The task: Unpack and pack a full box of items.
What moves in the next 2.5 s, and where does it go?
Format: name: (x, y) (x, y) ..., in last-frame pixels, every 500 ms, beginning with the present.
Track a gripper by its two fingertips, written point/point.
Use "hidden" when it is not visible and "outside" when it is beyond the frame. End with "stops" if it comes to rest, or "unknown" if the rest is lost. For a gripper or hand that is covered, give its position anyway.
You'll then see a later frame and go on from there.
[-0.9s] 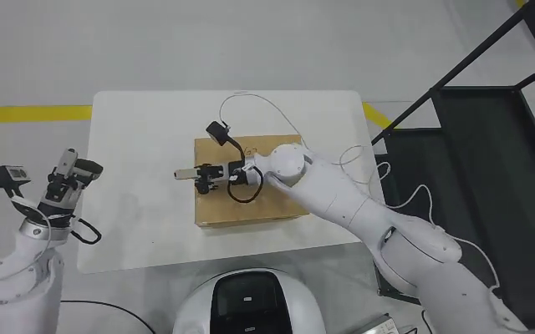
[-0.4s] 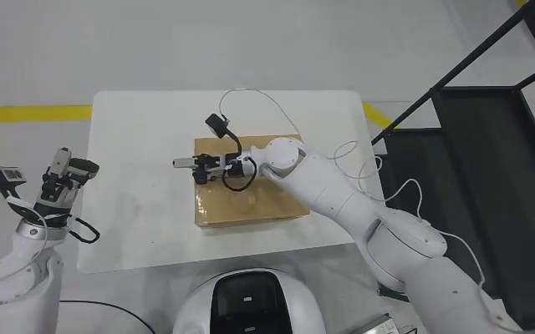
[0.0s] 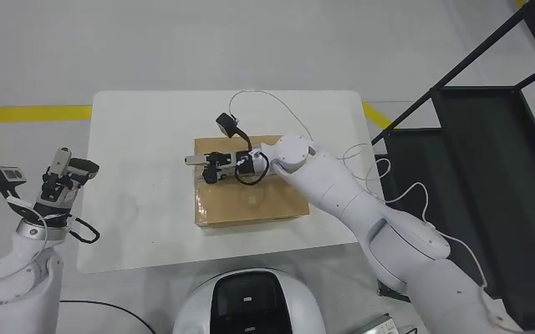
robot's right gripper: (186, 158)/(204, 175) (204, 157)/(219, 174) (229, 153)/(240, 172) (258, 148)/(264, 169) (297, 144)/(296, 168) (351, 128)/(332, 153)

